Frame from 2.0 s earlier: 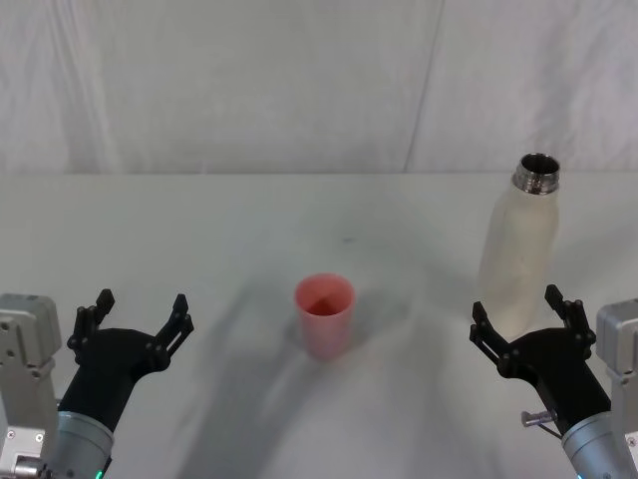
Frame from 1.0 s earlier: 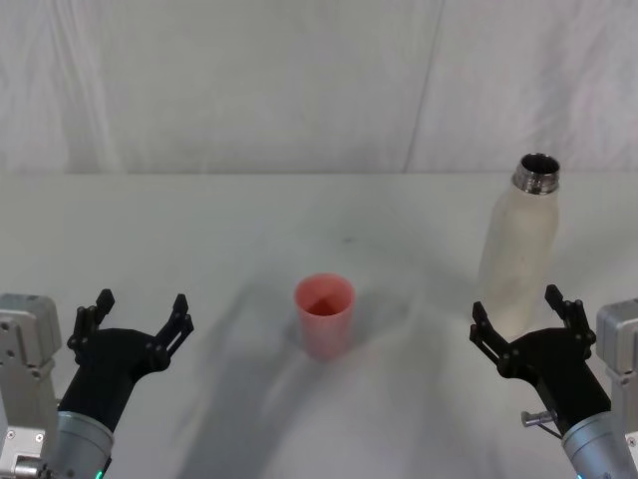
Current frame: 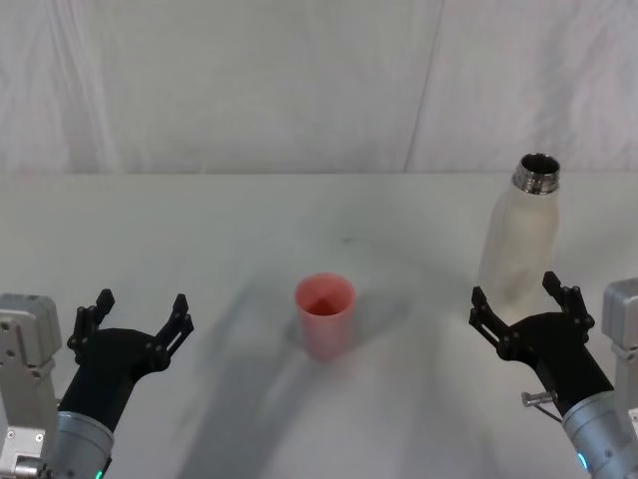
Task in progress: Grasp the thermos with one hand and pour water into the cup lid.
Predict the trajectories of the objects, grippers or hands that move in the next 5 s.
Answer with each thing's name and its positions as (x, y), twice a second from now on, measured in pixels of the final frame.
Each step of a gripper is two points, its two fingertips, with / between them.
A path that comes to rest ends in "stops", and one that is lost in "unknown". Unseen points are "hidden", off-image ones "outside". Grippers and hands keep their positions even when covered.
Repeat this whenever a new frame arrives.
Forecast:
white thermos bottle: (518, 247) (518, 247) (518, 247) (517, 246) (514, 245) (512, 243) (506, 241) (502, 239) (501, 238) (501, 238) (503, 224)
robot's right gripper: (478, 288)/(544, 277) (487, 277)/(552, 270) (487, 265)/(550, 258) (486, 258)/(549, 251) (483, 253)/(545, 246) (479, 248)/(540, 241) (472, 244)/(532, 236) (464, 242)/(524, 232) (464, 242)/(522, 233) (465, 241)/(521, 233) (468, 226)/(526, 215)

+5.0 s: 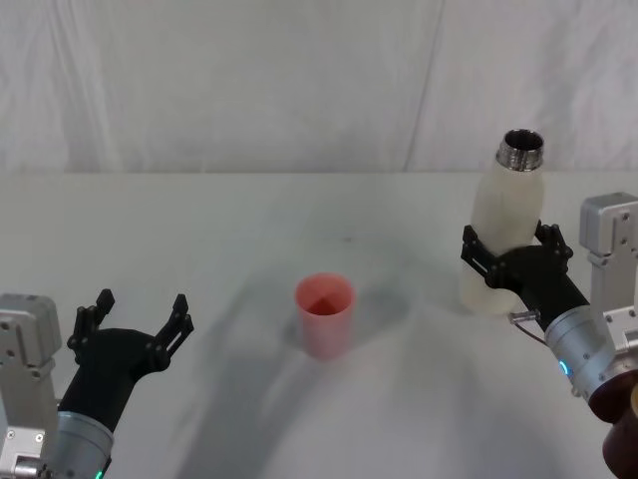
white thermos bottle: (503, 224) (497, 212) (477, 205) (452, 205) (438, 220) (429, 239) (429, 251) (432, 250) stops
robot's right gripper: (468, 226)/(526, 215) (464, 219)/(523, 199) (445, 219)/(500, 181) (423, 226)/(468, 178) (414, 244)/(449, 193) (405, 265)/(432, 212) (412, 271)/(435, 220) (418, 266)/(438, 215) (416, 270)/(434, 219) (414, 272)/(428, 222) (416, 266)/(428, 217)

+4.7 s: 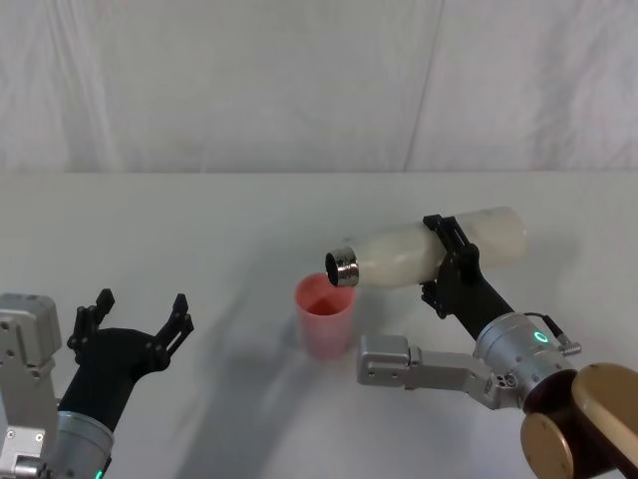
white thermos bottle: (430, 249) (432, 244) (433, 239) (435, 235) (434, 233) (433, 231) (433, 229) (432, 228) (431, 226) (428, 217) (448, 208)
robot's right gripper: (415, 271)/(428, 221) (416, 265)/(428, 215) (420, 259)/(432, 209) (421, 255)/(433, 205) (420, 254)/(431, 204) (419, 252)/(430, 202) (419, 250)/(430, 200) (419, 250)/(431, 200) (412, 246)/(435, 195) (403, 240)/(437, 188) (415, 222)/(465, 177)

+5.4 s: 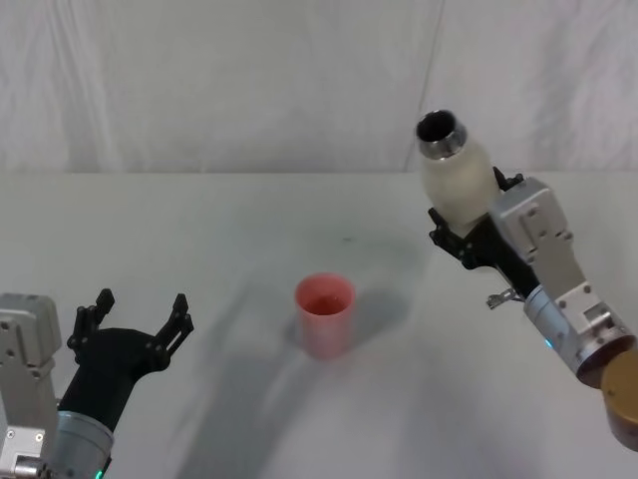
white thermos bottle: (468, 200) (501, 194) (527, 201) (533, 211) (539, 222) (544, 233) stops
robot's right gripper: (434, 209)/(491, 175) (467, 203)/(527, 184) (493, 208)/(552, 195) (506, 224)/(564, 215) (511, 231)/(568, 225) (510, 233)/(567, 227) (509, 234)/(566, 227) (508, 234)/(568, 227) stops

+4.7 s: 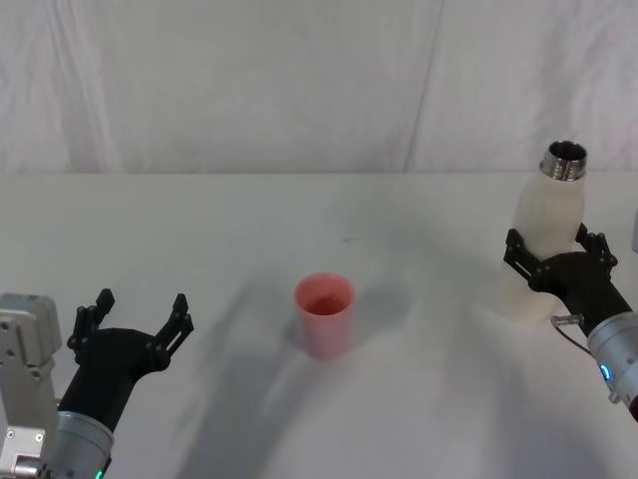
robot's right gripper: (511, 232)/(571, 226) (514, 238)/(575, 232) (520, 240)/(582, 234) (527, 246)/(590, 238) (523, 261)/(586, 251) (509, 281)/(571, 270) (494, 300)/(555, 288) (479, 310)/(539, 296) stops

